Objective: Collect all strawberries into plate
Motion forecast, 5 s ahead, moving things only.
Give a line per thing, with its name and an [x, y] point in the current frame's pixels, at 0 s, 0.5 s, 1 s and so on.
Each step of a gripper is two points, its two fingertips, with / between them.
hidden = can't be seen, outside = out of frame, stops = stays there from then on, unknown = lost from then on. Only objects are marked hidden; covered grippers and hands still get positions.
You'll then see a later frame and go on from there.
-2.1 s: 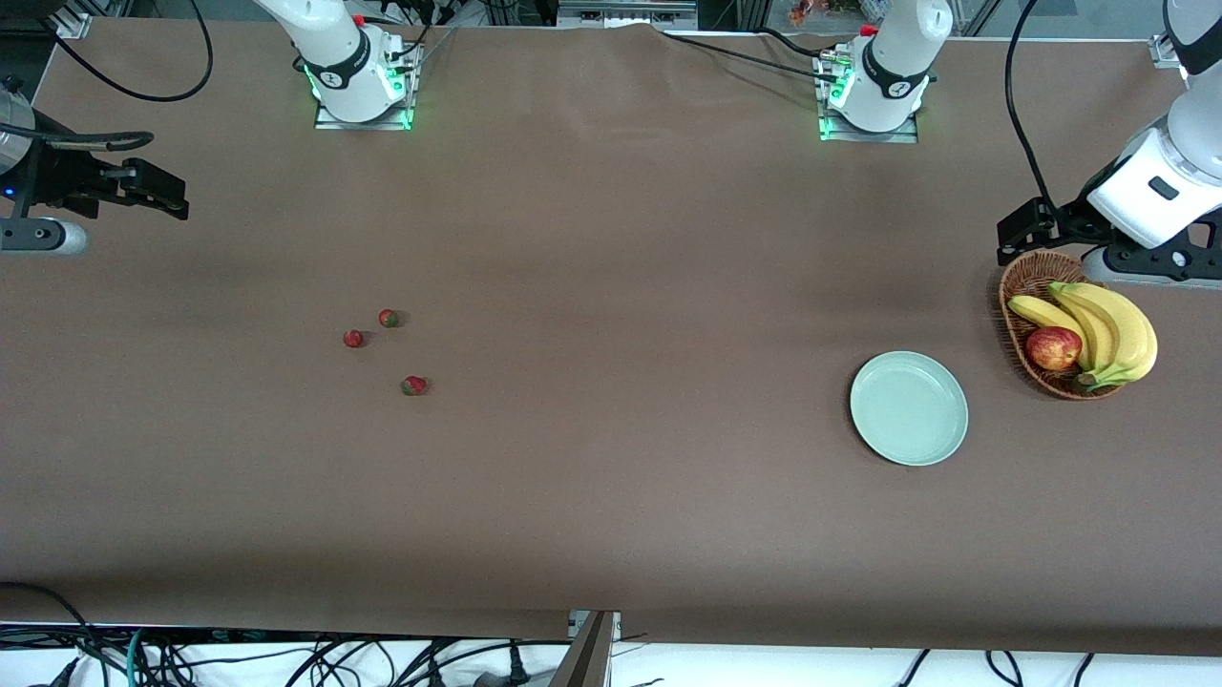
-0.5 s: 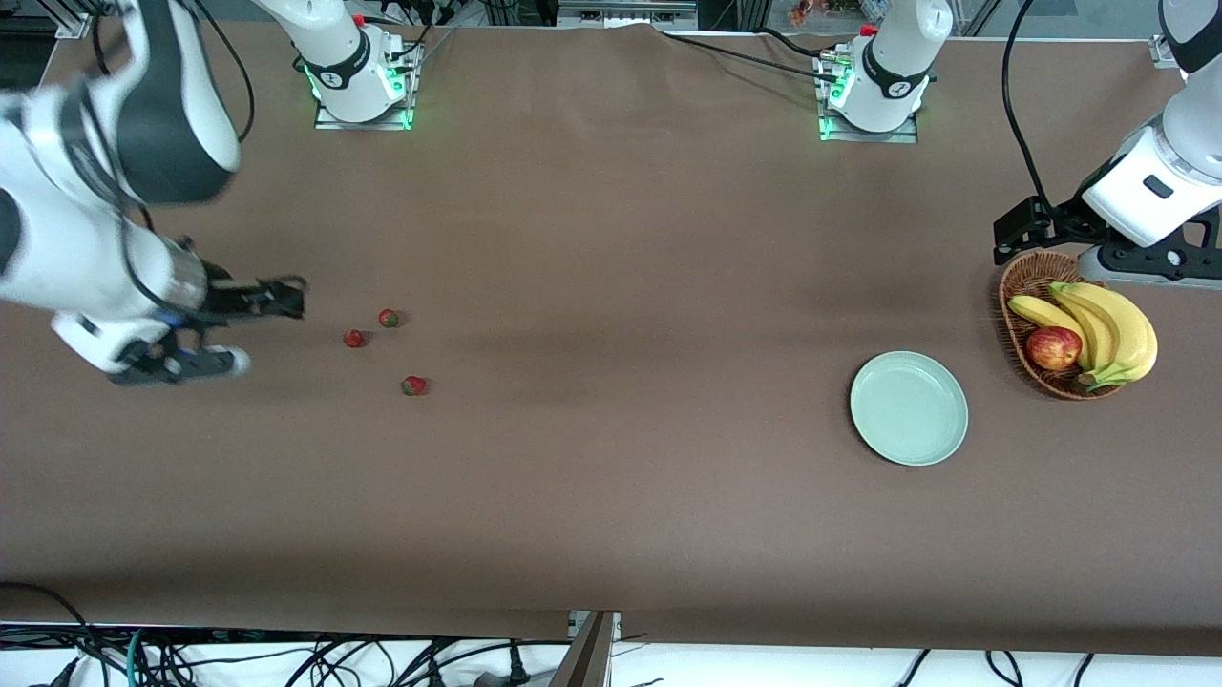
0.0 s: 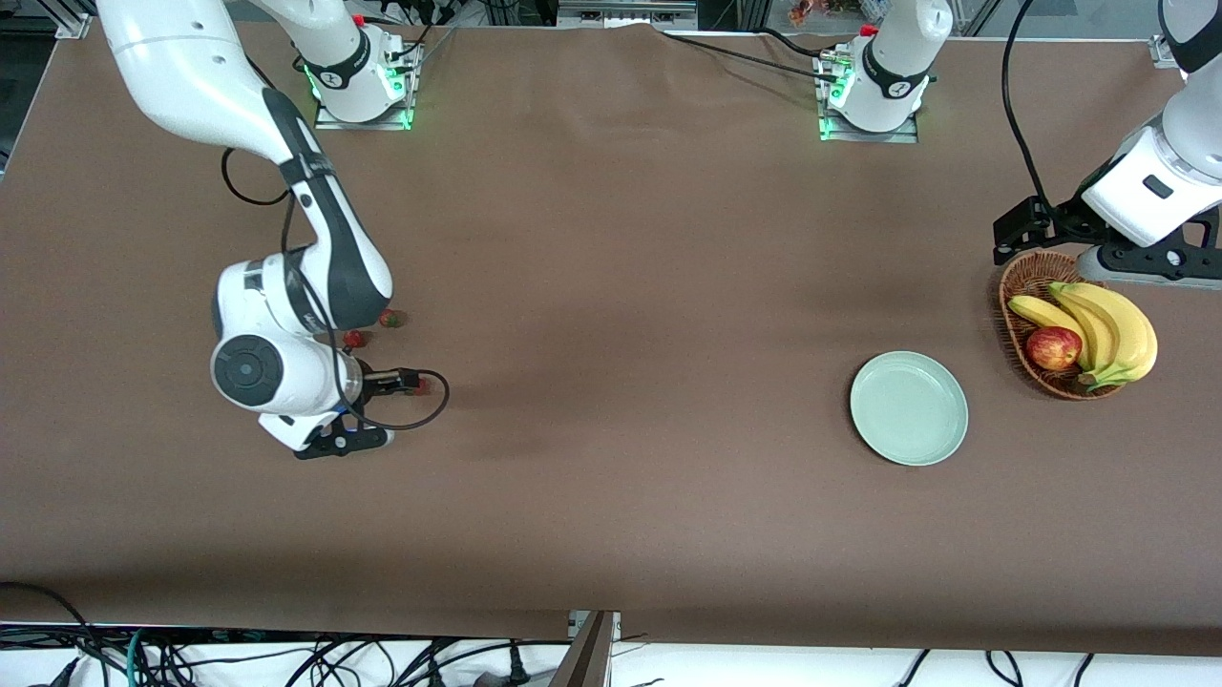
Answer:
red strawberry: [414, 385] [414, 385] [414, 385] hidden hidden [535, 363] hidden hidden [701, 332] stops
robot's left gripper: [997, 257]/[1075, 264] [997, 257]/[1075, 264] [996, 257]/[1074, 264] [996, 257]/[1073, 264] [996, 257]/[1073, 264] [995, 257]/[1073, 264] [995, 257]/[1073, 264] [996, 257]/[1073, 264] [996, 257]/[1073, 264] [947, 245]/[1017, 254] [803, 285]/[861, 303]
robot's right gripper: [350, 394]/[404, 385] [371, 388]/[421, 380] [381, 387]/[429, 380] [401, 386]/[420, 383] [432, 386]/[451, 384] [580, 347]/[598, 350] [673, 334]/[690, 336] [673, 337]/[708, 340] [545, 367]/[600, 369] [403, 368]/[461, 367] [340, 361]/[397, 364]

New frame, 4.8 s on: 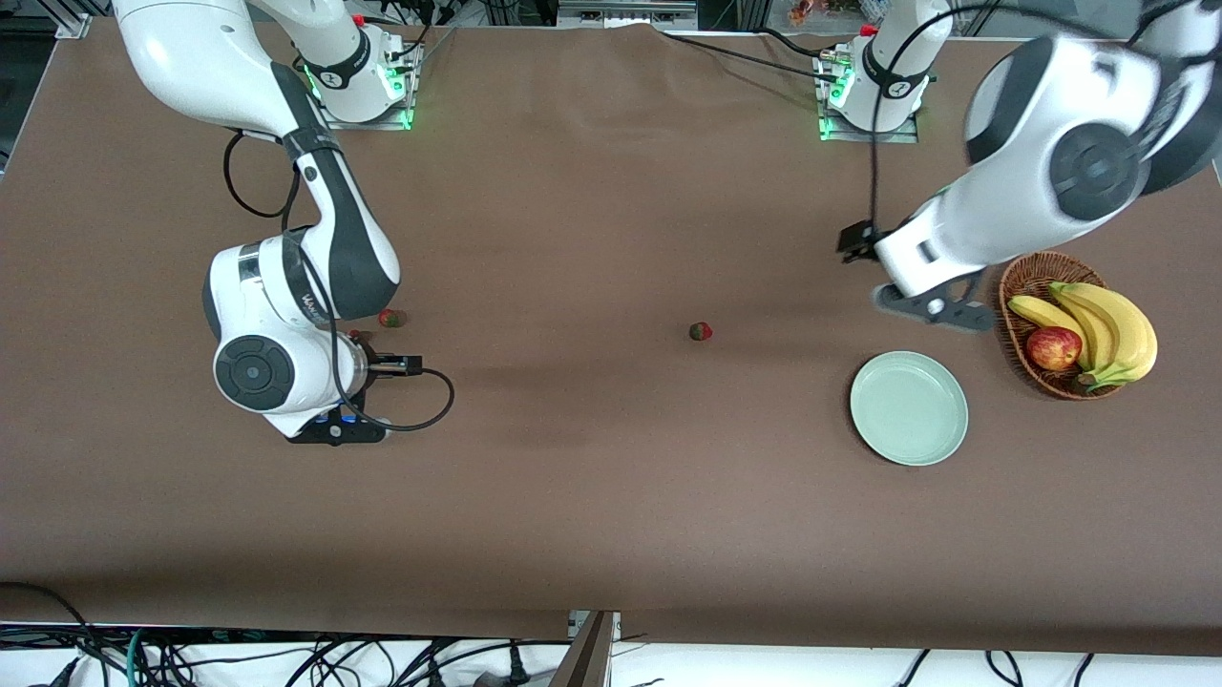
red strawberry: [701, 332] hidden hidden [701, 332] hidden hidden hidden hidden hidden [897, 389] hidden
red strawberry: [389, 319] [389, 319] hidden hidden hidden hidden hidden hidden hidden [708, 332] [717, 332]
robot's left gripper: [845, 258]/[908, 274] [749, 309]/[800, 329] [694, 317]/[742, 334] [671, 316]/[717, 324] [679, 325]/[711, 329] [705, 334]/[722, 337] [782, 356]/[799, 366] [880, 373]/[892, 390] [913, 385]/[921, 403] [907, 381]/[920, 412] [886, 360]/[909, 408]
robot's right gripper: [347, 364]/[405, 365] [348, 350]/[401, 353] [364, 325]/[413, 326] [371, 320]/[418, 319] [387, 321]/[405, 320] [388, 325]/[405, 325] [429, 344]/[447, 344] [557, 350]/[574, 353] [663, 337]/[679, 341] [696, 332]/[713, 334] [631, 358]/[680, 367]

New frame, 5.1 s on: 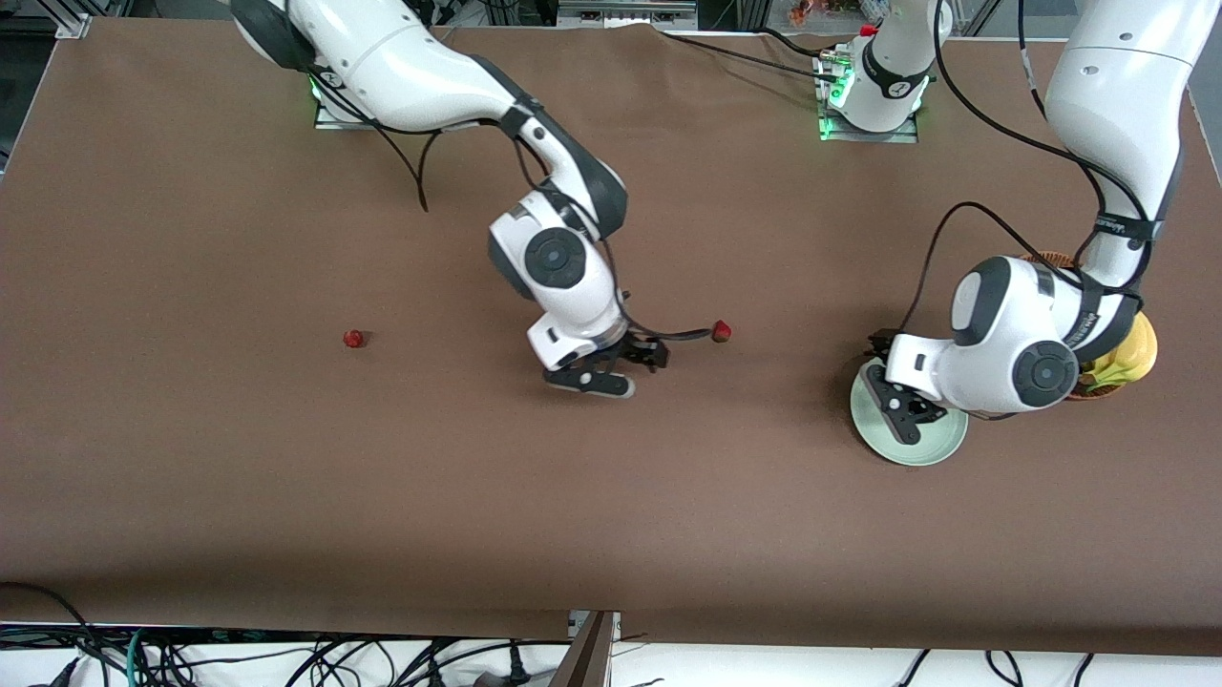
robot's left gripper: [870, 354]/[896, 400] [788, 331]/[826, 366] [704, 321]/[747, 343] [688, 314]/[734, 330] [692, 316]/[731, 329] [704, 323]/[720, 329] [755, 319]/[772, 326] [845, 348]/[858, 361] [866, 378]/[875, 394] [864, 374]/[881, 408] [852, 348]/[880, 392]
robot's right gripper: [601, 360]/[652, 369] [457, 366]/[514, 365] [350, 362]/[408, 361] [324, 362]/[379, 360] [332, 351]/[382, 348] [328, 346]/[377, 341] [336, 344]/[370, 340] [341, 344]/[357, 341] [367, 357]/[383, 355] [496, 362]/[513, 363] [627, 352]/[643, 356]

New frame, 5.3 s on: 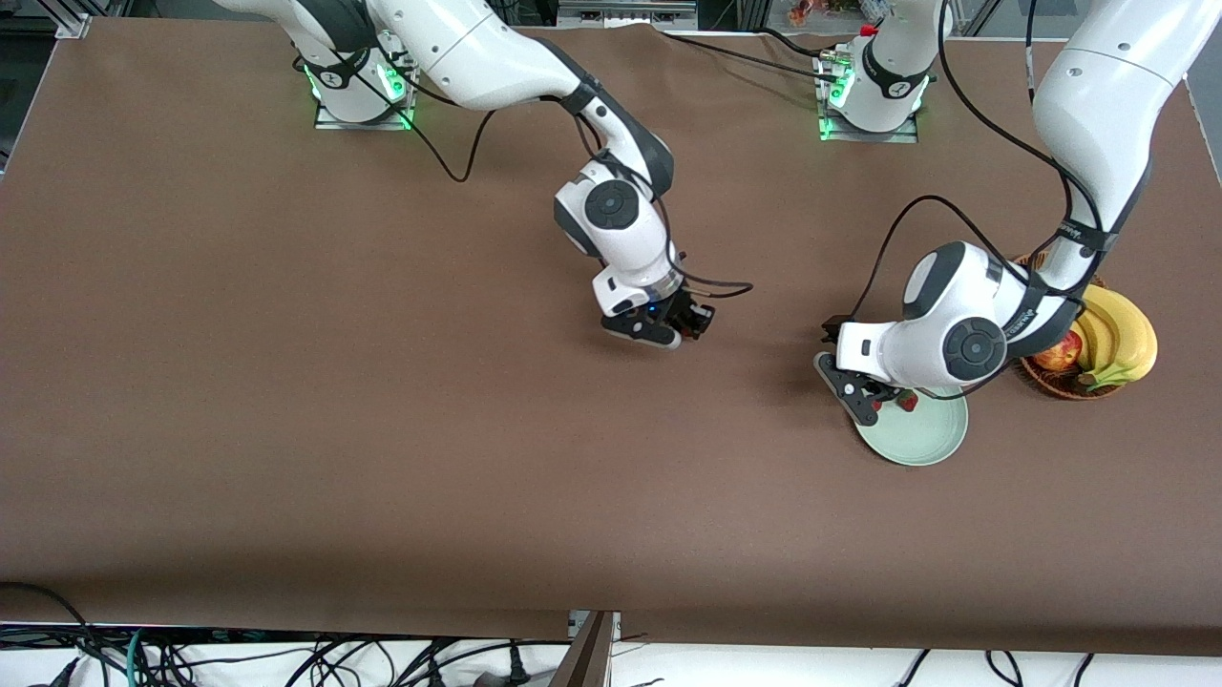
robot's left gripper: [826, 339]/[857, 380] [816, 337]/[848, 376] [772, 330]/[809, 364] [689, 307]/[736, 323] [670, 309]/[717, 315] [676, 322]/[712, 327] [703, 335]/[719, 338] [790, 351]/[805, 360] [881, 373]/[892, 387] [876, 366]/[902, 407] [886, 342]/[923, 386]
robot's right gripper: [682, 332]/[697, 336] [669, 338]/[710, 348] [559, 364]/[613, 371] [424, 357]/[483, 355] [261, 320]/[328, 318] [159, 241]/[235, 241] [94, 165]/[178, 168] [110, 174]/[192, 171] stops

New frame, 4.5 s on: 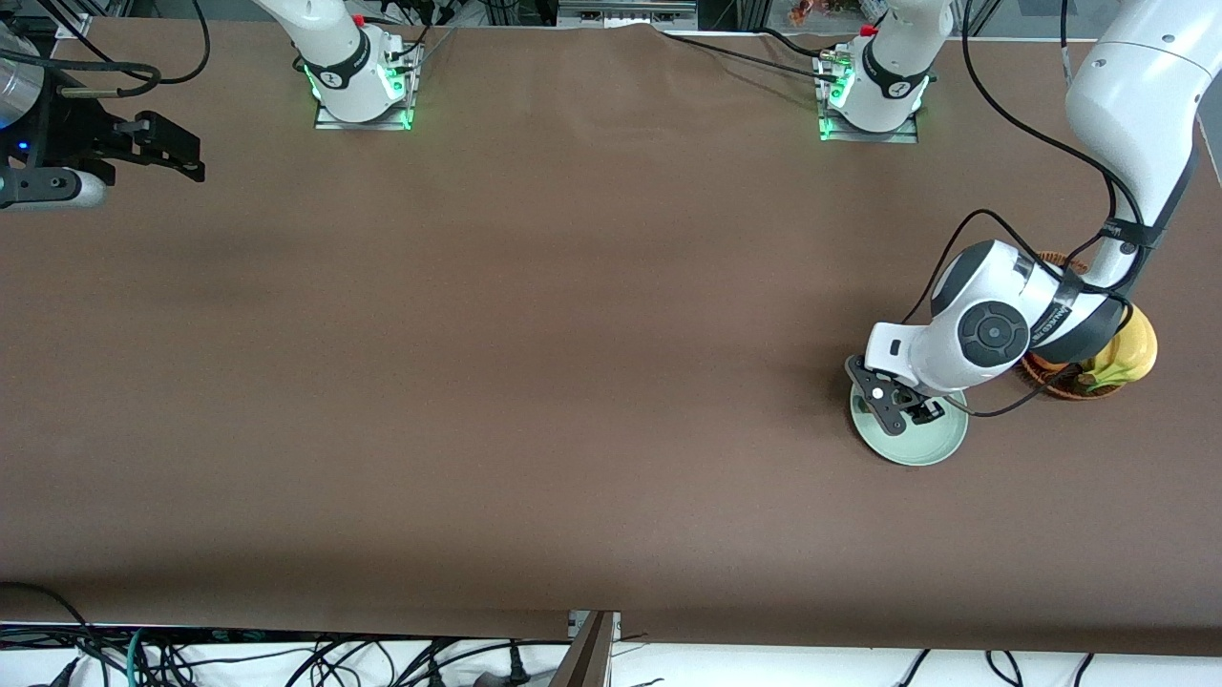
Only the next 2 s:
robot's left gripper: [876, 367]/[901, 406] [881, 345]/[916, 390] [944, 305]/[1001, 344] [988, 271]/[1070, 292] [995, 266]/[1072, 267]

